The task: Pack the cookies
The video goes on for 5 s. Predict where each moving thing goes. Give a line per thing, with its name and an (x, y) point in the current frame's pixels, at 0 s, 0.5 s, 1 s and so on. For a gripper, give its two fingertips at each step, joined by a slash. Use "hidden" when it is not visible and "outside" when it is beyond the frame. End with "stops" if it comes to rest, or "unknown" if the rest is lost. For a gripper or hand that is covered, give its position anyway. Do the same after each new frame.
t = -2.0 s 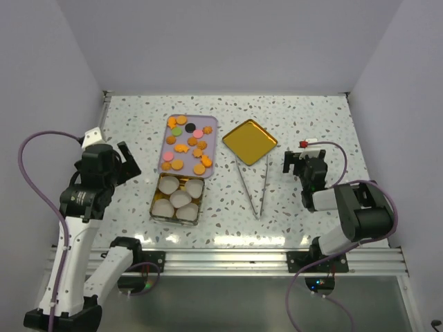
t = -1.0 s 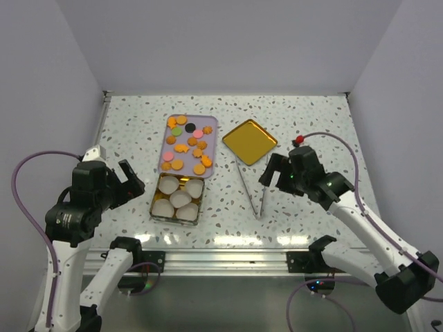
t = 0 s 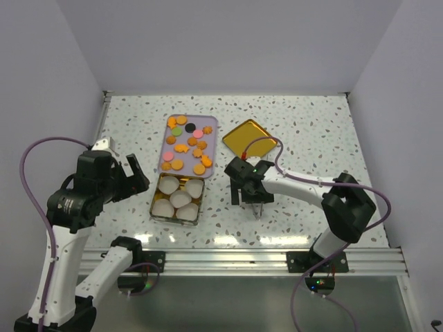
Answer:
metal tongs: (253, 185) (253, 185) (254, 185) (238, 177) (225, 172) (211, 166) (207, 160) (205, 159) (206, 158) (204, 152) (202, 165)
gold tin lid: (250, 142) (250, 142) (243, 129) stops
orange flower cookie: (197, 153) (197, 153) (197, 153) (197, 153) (197, 153) (197, 153) hidden hidden hidden hidden (186, 158)
robot's left gripper: (121, 190)/(148, 181) (123, 191)/(149, 181) (124, 191)/(150, 182) (132, 180)/(157, 172) (139, 176)/(163, 169) (135, 179)/(160, 172) (129, 184)/(154, 176) (125, 185)/(151, 177) (122, 186)/(149, 177) (121, 185)/(147, 176) (113, 181)/(140, 171)
robot's right gripper: (240, 203)/(264, 201) (245, 198)/(268, 199) (250, 197)/(258, 196) (236, 184)/(245, 183) (226, 182)/(235, 181) (209, 170)/(219, 168) (207, 168)/(217, 165) (204, 168)/(214, 163) (207, 164)/(216, 161) (204, 158)/(212, 155) (208, 163)/(216, 160)

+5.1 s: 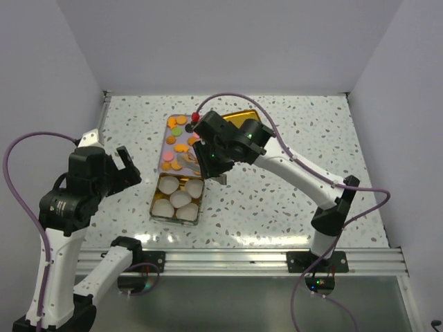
metal tongs: (201, 169) (186, 187) (179, 187) (191, 163) (202, 151) (209, 146) (210, 149) (210, 152) (210, 151) (206, 156) (204, 180)
orange flower cookie: (186, 158) (172, 180) (166, 185) stops
orange swirl cookie: hidden (201, 145) hidden hidden hidden (201, 145) hidden hidden (201, 141) (196, 146) (190, 168)
robot's left gripper: (110, 182)/(138, 171) (95, 190)/(123, 177) (96, 192)/(125, 180) (97, 191)/(126, 180) (96, 190)/(126, 179) (95, 189)/(125, 178) (96, 187)/(126, 177) (98, 184)/(128, 176) (99, 185)/(129, 177) (97, 188)/(127, 180) (97, 191)/(127, 182)
robot's right gripper: (204, 175)/(212, 172) (187, 193)/(195, 190) (177, 194)/(188, 189) (180, 177)/(193, 173) (209, 150)/(222, 147) (211, 156)/(222, 152) (209, 157)/(221, 153) (211, 158)/(219, 155) (212, 158)/(219, 156) (212, 154)/(220, 152) (204, 188)/(212, 185)

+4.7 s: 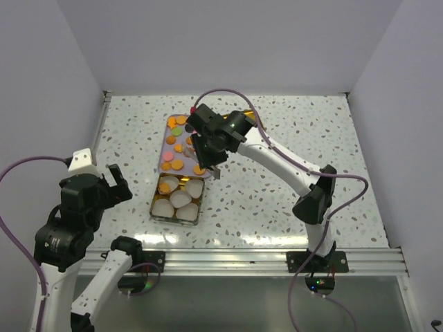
metal tongs: (202, 162) (205, 195) (202, 198) (201, 194) (208, 171) (207, 161) (208, 159) (210, 161) (208, 158) (204, 154) (196, 161)
orange swirl cookie: (190, 151) (190, 184) (190, 185) (193, 196) stops
orange fish cookie: hidden hidden hidden hidden hidden hidden hidden hidden (200, 160) (191, 154) (180, 161)
robot's right gripper: (203, 167)/(211, 164) (207, 199)/(215, 196) (204, 203)/(212, 200) (201, 200)/(213, 196) (206, 178)/(218, 175) (207, 169)/(218, 165) (210, 166)/(220, 162) (210, 170)/(218, 167) (209, 167)/(216, 165) (205, 161)/(212, 159) (199, 162)/(206, 161)

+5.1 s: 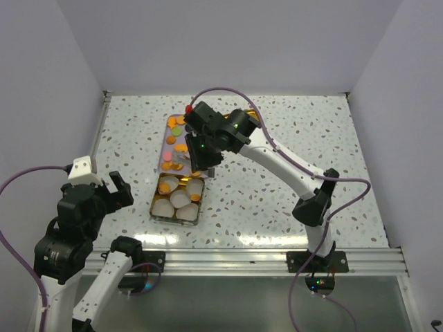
metal tongs: (192, 164) (192, 193) (192, 196) (190, 193) (193, 174) (198, 158) (196, 161) (187, 167) (186, 167) (194, 167) (196, 165)
orange fish cookie: (176, 164) (172, 193) (173, 196) (176, 203) (177, 205) stops
robot's right gripper: (194, 170)/(201, 168) (195, 197)/(202, 194) (195, 200)/(202, 197) (191, 199)/(202, 194) (191, 176)/(202, 172) (198, 164)/(208, 161) (198, 168)/(208, 164) (190, 175)/(200, 171) (186, 175)/(196, 171) (198, 174)/(207, 169) (199, 173)/(209, 168)

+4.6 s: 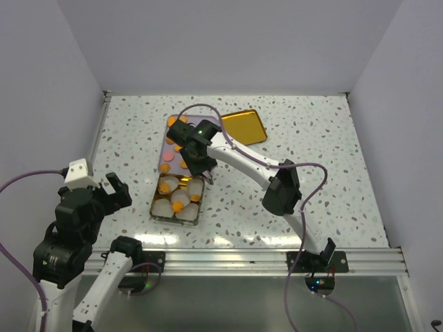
metal tongs: (196, 168) (196, 164) (195, 161) (194, 164) (193, 164) (192, 162) (182, 181) (176, 208) (176, 204) (180, 185) (192, 162)
round orange biscuit: (186, 163) hidden hidden hidden hidden hidden (169, 173) (160, 203) hidden (165, 211) (165, 211)
robot's right gripper: (200, 175)/(209, 170) (198, 171)/(208, 166) (196, 171)/(206, 166) (195, 174)/(205, 169) (196, 175)/(204, 170) (194, 170)/(202, 166) (182, 194)/(190, 189) (178, 217)/(186, 211) (177, 219)/(186, 211) (173, 205)/(184, 197) (194, 166)/(206, 161)

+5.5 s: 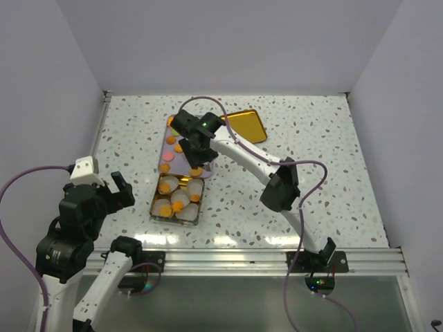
metal tongs: (195, 156) (192, 160) (193, 161) (198, 160) (204, 152) (209, 158) (206, 186) (197, 214) (198, 216) stops
orange fish cookie: (181, 148) (181, 148) (183, 147) (186, 146) hidden (198, 148) (193, 176) (183, 205) (184, 210) (185, 215) (186, 216)
robot's right gripper: (198, 167)/(209, 161) (193, 168)/(205, 162) (197, 167)/(204, 164) (202, 170)/(209, 167) (206, 158)/(213, 155) (217, 158)/(225, 154) (210, 196)/(218, 192) (199, 222)/(207, 217) (202, 224)/(210, 220) (202, 224)/(212, 219) (200, 220)/(211, 214)

